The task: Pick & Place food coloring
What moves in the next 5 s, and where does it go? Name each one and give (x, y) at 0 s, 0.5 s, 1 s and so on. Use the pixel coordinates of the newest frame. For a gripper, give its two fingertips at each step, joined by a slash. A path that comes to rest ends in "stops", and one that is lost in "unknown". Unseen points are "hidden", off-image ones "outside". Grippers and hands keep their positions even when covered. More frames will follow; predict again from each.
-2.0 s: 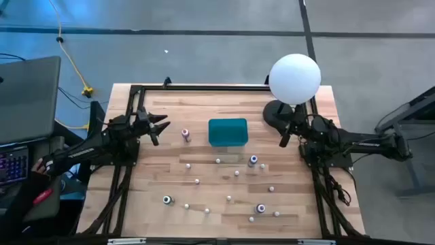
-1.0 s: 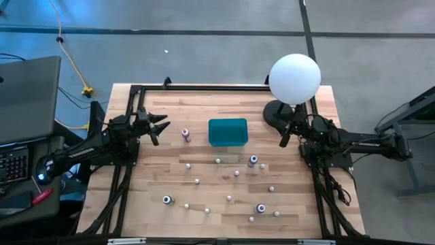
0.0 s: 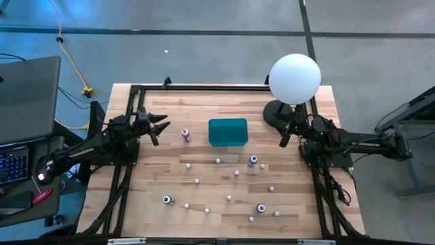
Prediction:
blue food coloring bottle: (252, 161) (252, 161) (252, 161) (252, 161) (252, 161) (252, 161) (252, 161) (252, 161) (251, 162) (246, 158) (239, 146)
robot's right gripper: (269, 121)/(272, 115) (269, 121)/(272, 115) (269, 121)/(272, 115) (269, 121)/(272, 115) (269, 121)/(272, 114) (269, 122)/(270, 117) (260, 155)/(258, 149) (252, 163)/(251, 157) (250, 163)/(249, 157) (249, 160)/(249, 158) (241, 131)/(242, 129)

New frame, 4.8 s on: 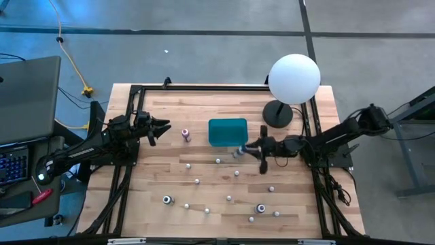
blue food coloring bottle: (239, 152) (239, 138) (240, 126) stops
pink food coloring bottle: (186, 135) (186, 135) (186, 135) (186, 135) (186, 135) (186, 135) (186, 135) (187, 134) (198, 125) (219, 123) (231, 124)
robot's left gripper: (170, 122)/(171, 126) (170, 121)/(171, 126) (170, 122)/(171, 127) (171, 127)/(172, 132) (173, 130)/(173, 136) (179, 127)/(180, 134) (186, 128)/(187, 135) (188, 128)/(189, 131) (197, 117)/(197, 117) (226, 114)/(226, 116) (233, 118)/(234, 119)
robot's right gripper: (240, 147)/(240, 145) (241, 125)/(242, 124) (238, 121)/(240, 120) (236, 122)/(240, 118) (235, 128)/(238, 123) (238, 138)/(240, 132) (239, 136)/(241, 130) (238, 137)/(241, 131) (238, 140)/(240, 134) (239, 145)/(242, 139) (240, 148)/(242, 141)

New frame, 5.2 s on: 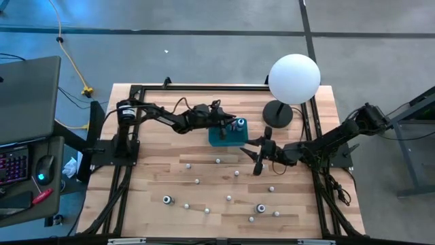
purple food coloring bottle: (260, 208) (260, 208) (260, 208) (259, 208) (259, 208) (258, 207) (240, 181) (227, 138) (223, 124) (224, 120) hidden
robot's left gripper: (236, 117)/(237, 119) (238, 116)/(239, 119) (239, 110)/(241, 117) (233, 114)/(232, 121) (233, 117)/(232, 124) (233, 116)/(232, 123) (232, 105)/(231, 112) (216, 99)/(217, 107) (206, 105)/(208, 112) (204, 107)/(206, 114) (201, 115)/(202, 122)
robot's right gripper: (240, 149)/(242, 142) (240, 150)/(241, 144) (240, 167)/(239, 160) (255, 205)/(250, 200) (258, 216)/(253, 210) (256, 211)/(253, 207) (242, 184)/(241, 182) (226, 125)/(226, 124) (217, 115)/(218, 114) (220, 112)/(222, 111) (219, 112)/(223, 109)

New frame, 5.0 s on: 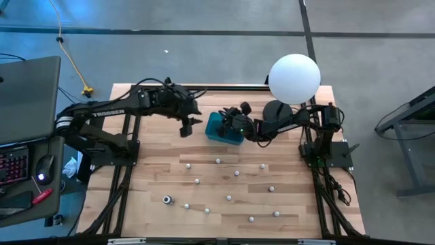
green food coloring bottle: (169, 200) (169, 200) (169, 200) (169, 200) (169, 200) (184, 190) (203, 120) (211, 117) (216, 117) stops
robot's left gripper: (201, 115)/(202, 122) (171, 159)/(167, 165) (168, 193)/(162, 199) (169, 198)/(163, 204) (168, 200)/(167, 201) (181, 188)/(180, 189) (201, 116)/(201, 117) (212, 109)/(213, 110) (216, 111)/(217, 112) (216, 106)/(218, 111) (213, 99)/(214, 105)
robot's right gripper: (219, 112)/(223, 109) (210, 121)/(213, 117) (210, 123)/(213, 118) (210, 123)/(213, 119) (210, 123)/(213, 119) (214, 126)/(216, 120) (237, 130)/(240, 125) (237, 134)/(240, 129) (237, 133)/(240, 128) (235, 143)/(237, 138) (234, 176)/(234, 170)

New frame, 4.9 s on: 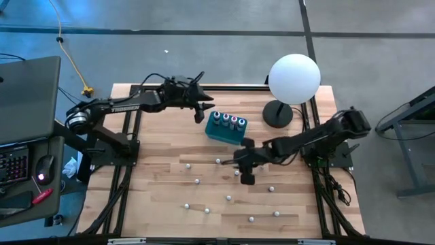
small white cap: (237, 173) hidden hidden hidden hidden hidden hidden hidden hidden hidden (238, 131)
robot's left gripper: (214, 99)/(215, 105) (211, 103)/(212, 108) (210, 103)/(212, 109) (210, 103)/(211, 109) (210, 103)/(211, 109) (210, 103)/(211, 108) (210, 103)/(211, 108) (210, 103)/(211, 108) (213, 113)/(212, 118) (213, 153)/(210, 158) (217, 158)/(217, 164)
robot's right gripper: (233, 169)/(233, 163) (233, 177)/(233, 171) (235, 175)/(235, 169) (235, 176)/(235, 171) (234, 173)/(234, 170) (233, 132)/(234, 130) (235, 131)/(237, 129) (236, 133)/(238, 130) (234, 135)/(236, 130) (233, 139)/(235, 134) (233, 148)/(234, 143)

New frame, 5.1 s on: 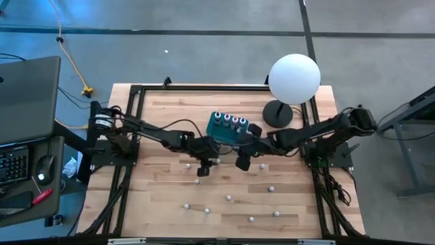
blue food coloring bottle: (242, 124) (242, 124) (242, 124) (242, 124) (241, 124) (234, 127) (232, 128) (231, 128) (231, 128) (231, 127) hidden
pink food coloring bottle: (235, 123) (235, 123) (235, 123) (235, 123) (233, 123) (228, 124) stops
teal plastic container: (227, 129) (227, 129) (227, 129) (227, 129) (226, 129) (219, 129) stops
small white cap: (238, 131) (238, 131) (238, 131) (238, 131) (237, 131) (230, 133) (228, 134) (227, 134) (227, 134) hidden hidden
small white cap: (217, 161) (220, 162) (222, 162) (218, 142) (215, 125) stops
small white cap: (228, 198) (228, 198) (228, 198) (228, 198) (228, 198) (228, 198) (228, 198) (228, 197) (224, 195) (220, 152) (217, 130)
robot's left gripper: (218, 159)/(217, 165) (222, 160)/(222, 166) (224, 162)/(224, 164) (217, 120)/(217, 122) (217, 125)/(217, 127) (215, 123)/(215, 126) (215, 120)/(216, 125) (217, 117)/(218, 123) (218, 117)/(218, 123) (214, 112)/(213, 118) (206, 109)/(206, 115)
robot's right gripper: (233, 149)/(235, 144) (233, 150)/(235, 145) (233, 150)/(235, 145) (233, 150)/(235, 144) (233, 148)/(235, 143) (228, 164)/(228, 158) (227, 183)/(225, 177) (228, 200)/(225, 195) (224, 197)/(223, 193) (212, 163)/(212, 159) (212, 132)/(214, 129)

